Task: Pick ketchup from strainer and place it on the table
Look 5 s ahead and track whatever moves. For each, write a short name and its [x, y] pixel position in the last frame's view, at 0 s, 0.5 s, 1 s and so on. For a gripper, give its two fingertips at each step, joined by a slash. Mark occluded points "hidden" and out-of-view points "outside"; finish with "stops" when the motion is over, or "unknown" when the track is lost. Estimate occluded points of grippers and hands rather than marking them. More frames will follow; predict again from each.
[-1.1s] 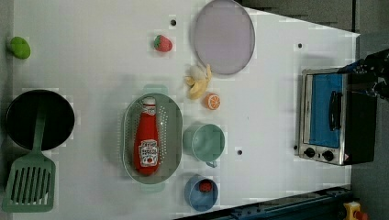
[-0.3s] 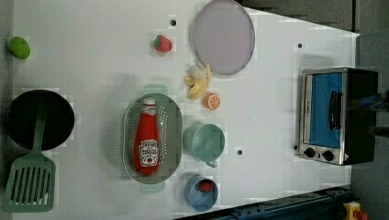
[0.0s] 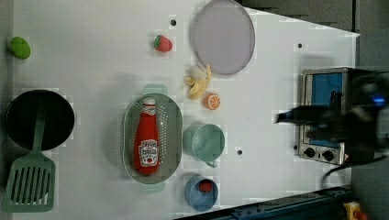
red ketchup bottle: [146, 137] [146, 137] [146, 137] [146, 137] [146, 137] [146, 135] [147, 131] [165, 127] [206, 108] [266, 75] [316, 75]
black robot gripper: [276, 119]/[305, 135] [187, 149]/[220, 156] [157, 149]/[184, 161] [143, 162]/[169, 165] [136, 162]/[159, 163] [134, 151]/[155, 153] [135, 147]/[154, 150] [147, 142]/[169, 147] [188, 123]/[209, 129] [251, 82]/[270, 95] [304, 74]/[321, 89]

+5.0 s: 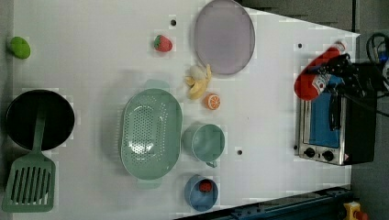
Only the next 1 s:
red ketchup bottle: [318, 72] [297, 102] [271, 105]
black robot gripper: [306, 72]/[323, 87] [289, 102]/[303, 116] [262, 105]/[276, 117]

